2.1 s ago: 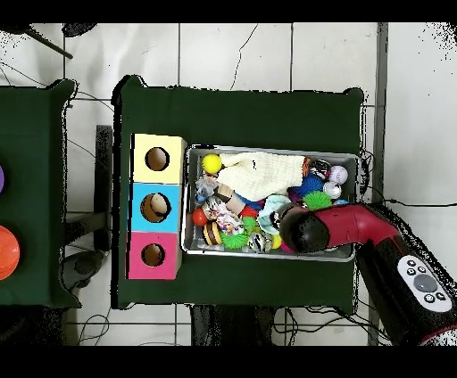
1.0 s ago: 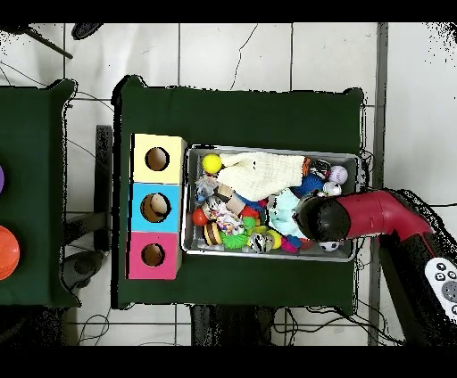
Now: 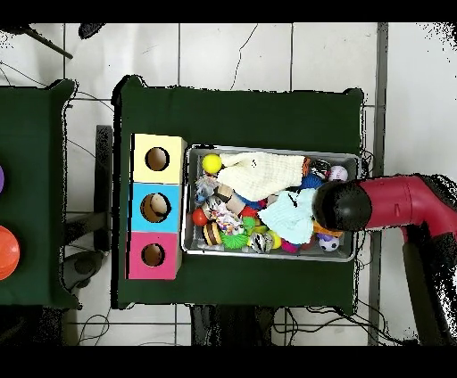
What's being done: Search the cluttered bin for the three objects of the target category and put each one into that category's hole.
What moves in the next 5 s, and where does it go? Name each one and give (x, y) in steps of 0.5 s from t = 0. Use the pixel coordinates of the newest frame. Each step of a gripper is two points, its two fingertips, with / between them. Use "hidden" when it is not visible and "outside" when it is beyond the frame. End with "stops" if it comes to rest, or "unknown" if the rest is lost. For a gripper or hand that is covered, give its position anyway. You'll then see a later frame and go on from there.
light blue cloth: (294, 215) (304, 213) (318, 210) (347, 195) (364, 199) (349, 196) (328, 204) (313, 210) (304, 213) (300, 213) (300, 213)
gripper: (335, 199)/(335, 199) (349, 197)/(349, 197) (364, 193)/(364, 193) (384, 191)/(384, 191) (396, 189)/(396, 189) (373, 195)/(373, 195) (340, 208)/(342, 206) (328, 219)/(342, 210) (321, 227)/(335, 218) (305, 224)/(319, 216) (287, 207)/(301, 201)

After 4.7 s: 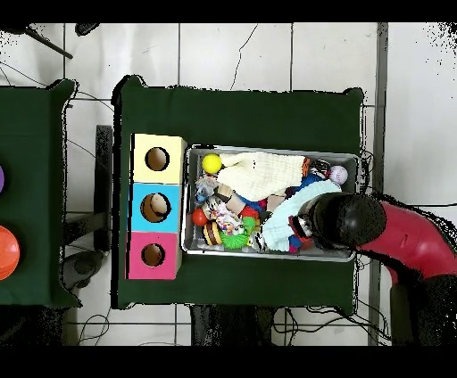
gripper: (296, 219)/(310, 212) (282, 201)/(296, 196) (270, 201)/(284, 197) (257, 202)/(271, 197) (245, 191)/(259, 185) (246, 176)/(260, 170) (255, 175)/(268, 170) (265, 181)/(278, 176) (272, 179)/(285, 175) (275, 180)/(275, 180) (272, 178)/(272, 178)

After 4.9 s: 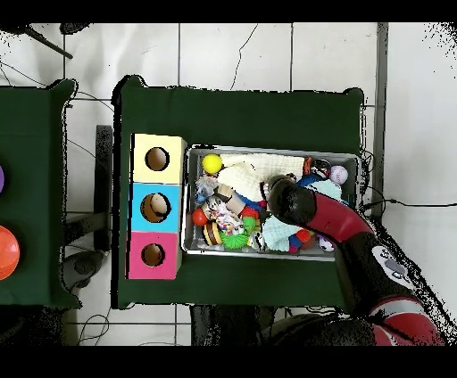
cream cloth: (261, 175) (260, 174) (260, 174) (260, 174) (261, 174) (261, 174) (262, 174) (262, 173) (263, 173) (262, 176) (265, 186)
gripper: (273, 179)/(273, 179) (259, 178)/(272, 173) (260, 178)/(272, 172) (261, 178)/(273, 173) (267, 176)/(279, 172) (266, 176)/(279, 173) (266, 177)/(278, 173) (269, 175)/(280, 172) (278, 173)/(278, 173) (273, 183)/(273, 183) (275, 209)/(275, 209)

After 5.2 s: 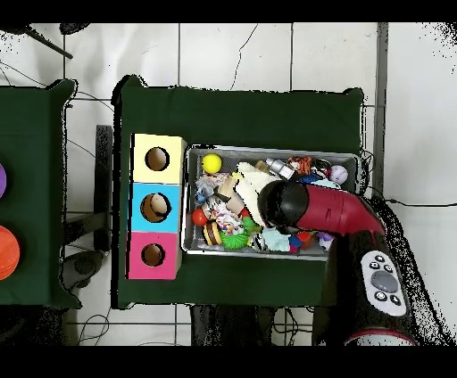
cream cloth: (267, 191) (290, 210) (310, 211) (308, 208) (308, 203) stops
gripper: (283, 212)/(283, 212) (313, 216)/(313, 216) (335, 215)/(335, 215) (324, 218)/(339, 210) (313, 210)/(328, 204) (289, 198)/(305, 193) (273, 195)/(288, 191) (277, 185)/(292, 181) (283, 173)/(298, 169) (289, 165)/(303, 161) (287, 163)/(300, 159)

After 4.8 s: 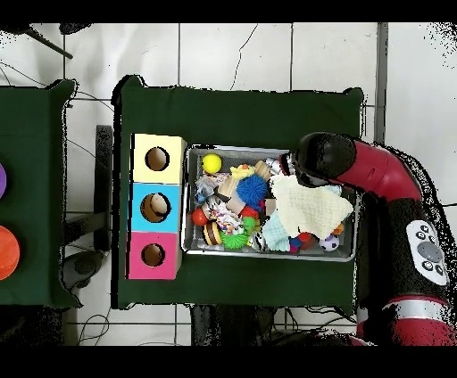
gripper: (289, 163)/(303, 159) (284, 160)/(298, 156) (289, 149)/(303, 143) (300, 147)/(313, 141) (316, 157)/(329, 150) (321, 166)/(333, 160) (316, 169)/(328, 162) (311, 168)/(324, 162) (308, 166)/(321, 161) (303, 167)/(315, 162) (296, 169)/(308, 164)

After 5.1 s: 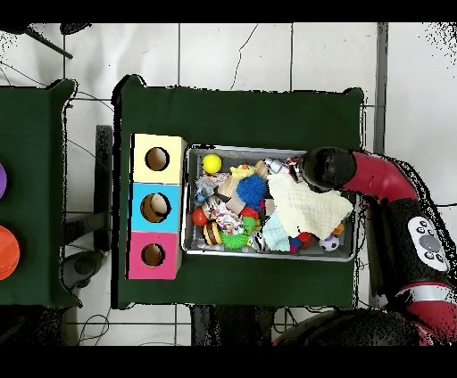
gripper: (295, 170)/(307, 164) (296, 174)/(307, 168) (298, 172)/(309, 165) (298, 168)/(310, 161) (298, 167)/(310, 161) (298, 167)/(309, 161) (297, 167)/(309, 161) (296, 167)/(308, 161) (301, 164)/(301, 164) (296, 164)/(296, 164) (274, 165)/(274, 165)

